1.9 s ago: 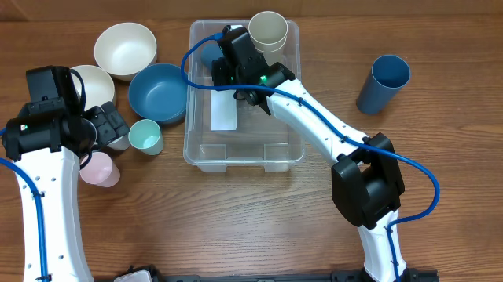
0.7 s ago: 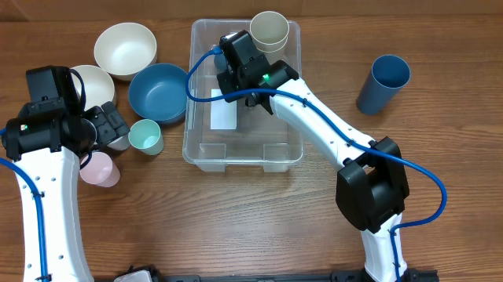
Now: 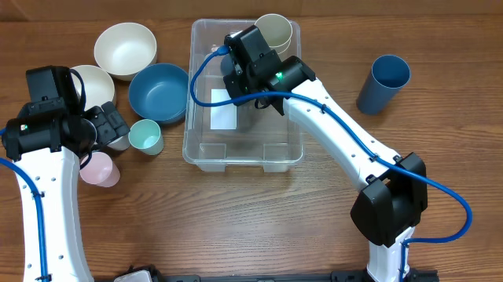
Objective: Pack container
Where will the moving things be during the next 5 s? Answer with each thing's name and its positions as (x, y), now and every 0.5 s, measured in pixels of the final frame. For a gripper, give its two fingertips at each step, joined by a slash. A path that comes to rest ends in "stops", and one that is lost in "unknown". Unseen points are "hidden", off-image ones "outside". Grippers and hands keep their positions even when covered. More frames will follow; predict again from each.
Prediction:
tall dark blue cup: (233, 71) (232, 84) (231, 98) hidden hidden hidden hidden (252, 122) stops
robot's right gripper: (238, 84)/(238, 84) (241, 109)/(241, 109) (241, 114)/(241, 114) (245, 135)/(245, 135) (267, 128)/(267, 128) (273, 132)/(273, 132) (274, 138)/(274, 138) (272, 143)/(272, 137) (269, 149)/(271, 126) (266, 148)/(273, 126) (262, 100)/(284, 80)

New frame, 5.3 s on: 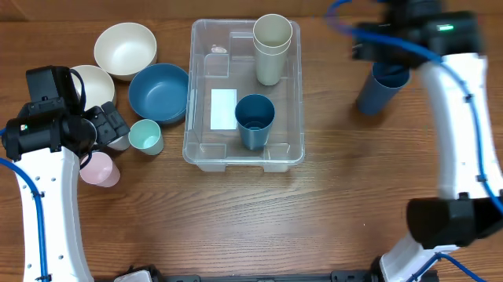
tall dark blue cup: (384, 84) (384, 84) (384, 86) (379, 75) (320, 79) (275, 96) (264, 104) (256, 118) stops
robot's right gripper: (364, 44)/(396, 52) (405, 64)/(425, 77) (399, 89)/(404, 93) (402, 81)/(402, 81) (312, 80)/(313, 80) (300, 85)/(300, 85) (287, 92)/(287, 92) (274, 98)/(292, 87) (261, 104)/(279, 99) (265, 105)/(281, 100) (251, 126)/(266, 114)

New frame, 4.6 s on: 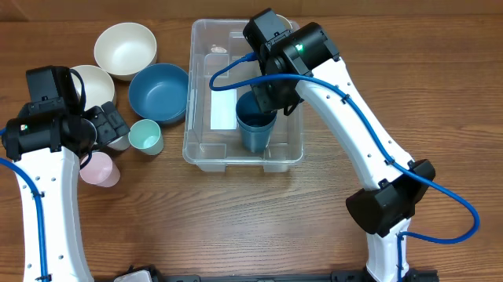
tall dark blue cup: (255, 125) (253, 127) (251, 128) hidden hidden hidden (222, 77) (219, 73) stops
tall dark blue cup: (256, 118) (254, 120) (251, 121) hidden hidden hidden (220, 70) (216, 66) stops
robot's left gripper: (78, 149)/(118, 125) (78, 149)/(118, 125) (78, 149)/(118, 125) (78, 149)/(118, 125) (78, 149)/(118, 125) (78, 149)/(118, 125) (78, 149)/(118, 125) (78, 149)/(118, 125) (78, 149)/(118, 125) (78, 149)/(118, 125) (96, 126)/(132, 103)
robot's right gripper: (266, 104)/(283, 99) (240, 136)/(254, 122) (235, 140)/(247, 126) (247, 126)/(247, 126) (231, 103)/(231, 103) (233, 89)/(233, 89) (229, 91)/(232, 81) (226, 96)/(236, 71) (238, 94)/(249, 86) (264, 76)/(284, 70) (383, 45)/(424, 69)

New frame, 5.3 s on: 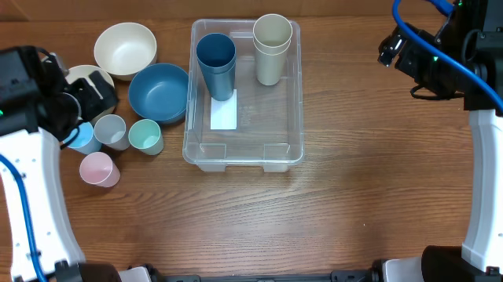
cream bowl: (83, 94) (83, 94) (82, 93) (74, 83) (65, 73) (76, 65) (213, 74) (257, 94) (262, 106) stops
robot's left gripper: (78, 117)/(112, 91) (56, 120)/(76, 93) (41, 126)/(57, 100) (58, 126)/(66, 112) (62, 117)/(62, 117) (35, 83)/(35, 83) (175, 68)/(175, 68) (230, 101)/(230, 101) (224, 102)/(224, 102) (221, 106)/(221, 106) (215, 99)/(215, 99)
robot's right gripper: (381, 47)/(421, 72) (380, 55)/(420, 79) (380, 58)/(420, 82) (379, 61)/(420, 86) (379, 64)/(419, 88) (379, 66)/(419, 90) (379, 64)/(419, 89) stops

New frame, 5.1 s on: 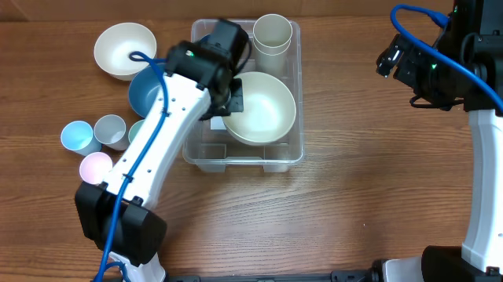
tall dark blue cup: hidden hidden hidden (216, 68) (217, 69) (217, 69) (217, 69) (217, 69) (215, 68) (211, 61) (210, 56)
tall dark blue cup: (216, 63) (216, 62) (215, 61) (215, 61) (215, 62) (215, 62) (215, 62) (215, 62) (213, 60) (210, 53) (209, 47)
cream bowl: (259, 109) (256, 111) (254, 114) (253, 116) (255, 118) (255, 118) (255, 118) (255, 118) (246, 115) (233, 110) (227, 107)
robot's left gripper: (222, 109)/(222, 109) (226, 115)/(226, 115) (227, 120)/(231, 120) (214, 116)/(235, 115) (140, 96)/(181, 82) (126, 98)/(172, 80) stops
robot's right gripper: (379, 61)/(420, 85) (379, 61)/(420, 85) (379, 61)/(420, 85) (375, 61)/(414, 85) (299, 100)/(302, 100) (239, 105)/(240, 105) (257, 129)/(257, 129) (284, 141)/(284, 141) (277, 135)/(277, 135) (264, 129)/(264, 129) (260, 125)/(262, 125)

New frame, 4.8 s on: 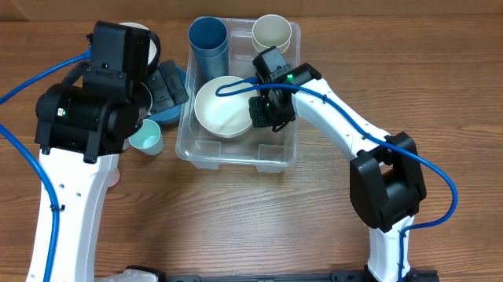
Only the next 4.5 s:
cream bowl: (126, 51) (126, 51) (126, 51) (126, 51) (126, 51) (126, 51) (120, 43) (115, 35) (127, 37) (209, 84)
robot's left gripper: (124, 101)/(173, 82) (124, 101)/(173, 82) (82, 85)/(123, 56) (87, 83)/(104, 51) (100, 80)/(108, 56) (112, 79)/(116, 68) (112, 75)/(112, 75) (100, 69)/(100, 69) (113, 72)/(113, 72) (185, 95)/(185, 95)
robot's right gripper: (259, 122)/(260, 122) (262, 129)/(267, 129) (273, 93)/(303, 90) (281, 105)/(312, 104) (282, 108)/(312, 107) (284, 109)/(312, 108) (284, 110)/(312, 109) (284, 109)/(312, 108) (291, 93)/(323, 96) (397, 61)/(427, 92)

